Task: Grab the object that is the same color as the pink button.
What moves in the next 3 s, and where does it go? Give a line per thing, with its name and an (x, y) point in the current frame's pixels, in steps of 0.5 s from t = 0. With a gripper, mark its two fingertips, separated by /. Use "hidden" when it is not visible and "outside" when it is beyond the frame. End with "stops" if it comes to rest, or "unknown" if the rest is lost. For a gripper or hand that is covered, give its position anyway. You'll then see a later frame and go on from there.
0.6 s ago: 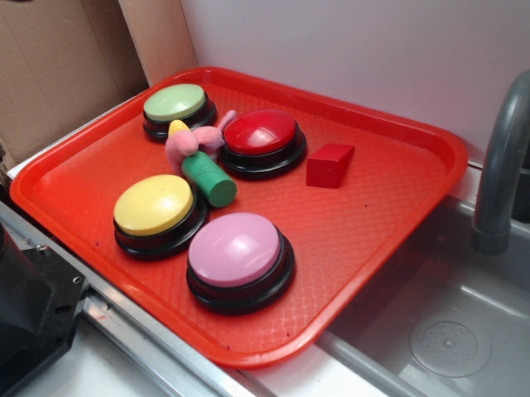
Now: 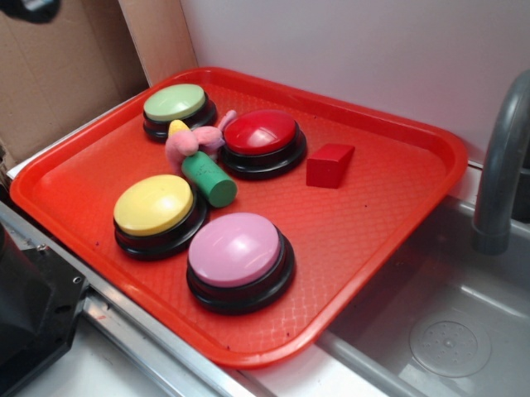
pink plush toy: (195, 143) (195, 143) (195, 143) (195, 143) (191, 143) (188, 137) (185, 134)
robot's right gripper: (14, 11)/(52, 22) (111, 71)/(159, 81) (162, 117)/(212, 125) (172, 140)/(220, 150) (168, 151)/(210, 159) (174, 154)/(203, 160) (161, 107)/(190, 112)

